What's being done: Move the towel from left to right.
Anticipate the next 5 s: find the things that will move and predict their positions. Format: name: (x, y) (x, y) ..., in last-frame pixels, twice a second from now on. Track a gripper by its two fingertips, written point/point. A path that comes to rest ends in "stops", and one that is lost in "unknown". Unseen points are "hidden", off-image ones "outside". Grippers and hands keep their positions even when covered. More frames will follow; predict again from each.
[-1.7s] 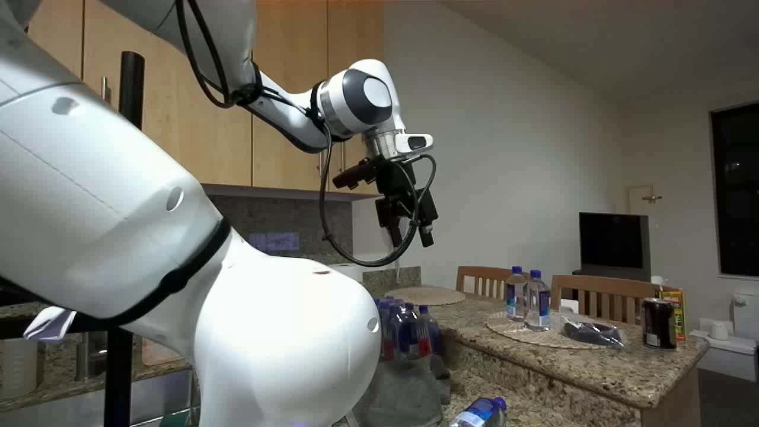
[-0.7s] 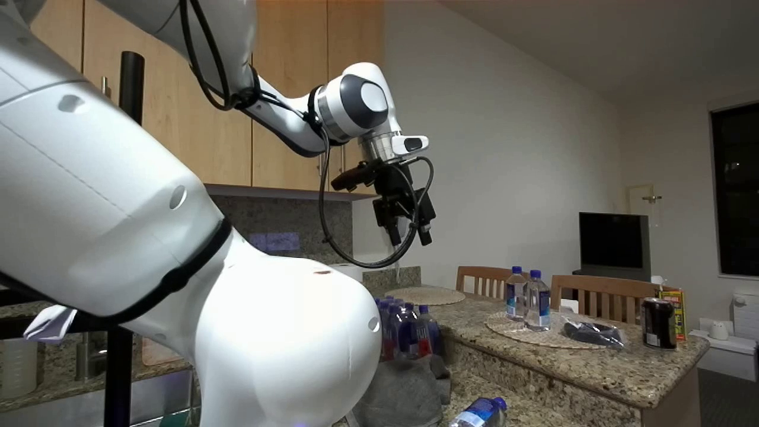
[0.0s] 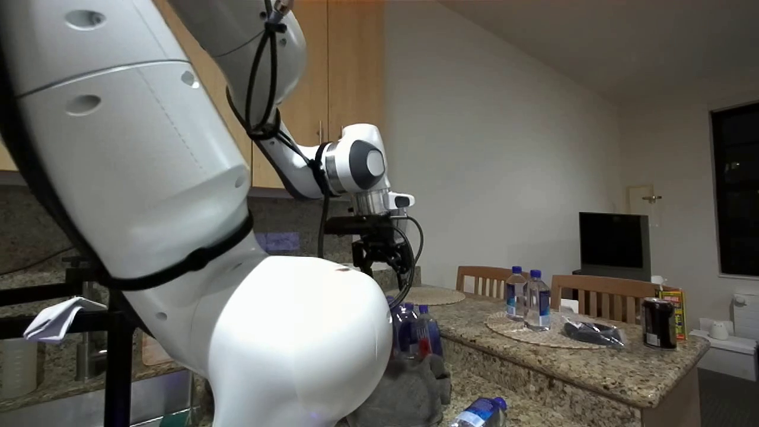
gray towel: (395, 395) (395, 395) (395, 395) (395, 395) (395, 395) (395, 395) (395, 395) (395, 396) (394, 397) (391, 393) (383, 384)
gripper: (402, 289)/(372, 285) (403, 299)/(371, 295) (413, 297)/(382, 292) (431, 313)/(400, 306) (429, 333)/(398, 325) (431, 333)/(399, 325) (434, 359)/(402, 349) (430, 377)/(400, 364) (414, 375)/(396, 365) (404, 361)/(400, 358) (392, 344)/(389, 341)

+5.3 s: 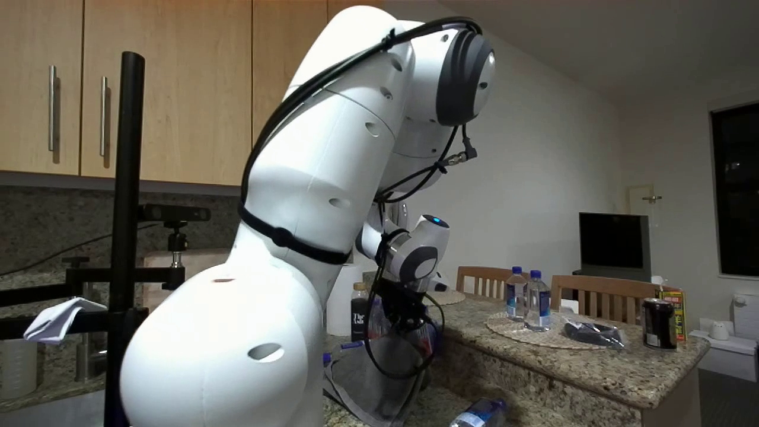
gray towel: (378, 380) (407, 372) (429, 365) (461, 350) (461, 349) (441, 359) (450, 366) (459, 376) (473, 368) (472, 381) (473, 405)
gripper: (395, 336)/(392, 334) (420, 326)/(417, 324) (442, 318)/(439, 315) (456, 290)/(453, 288) (459, 293)/(456, 291) (439, 302)/(436, 300) (456, 314)/(453, 312) (484, 343)/(481, 341) (481, 308)/(477, 307) (473, 333)/(470, 331) (483, 375)/(479, 373)

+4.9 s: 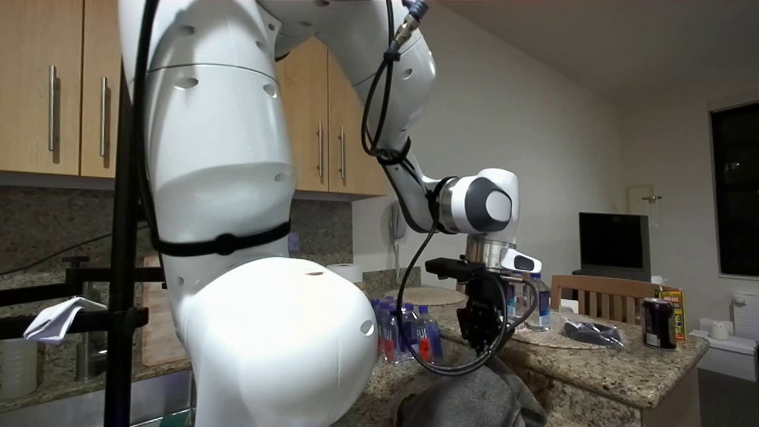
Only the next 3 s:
gray towel: (472, 404) (482, 412) stops
gripper: (480, 372)/(476, 370) (508, 379)/(504, 377) (517, 400)/(512, 398) (519, 405)/(505, 398) (529, 386)/(500, 372) (510, 340)/(480, 327) (472, 322)/(444, 313)

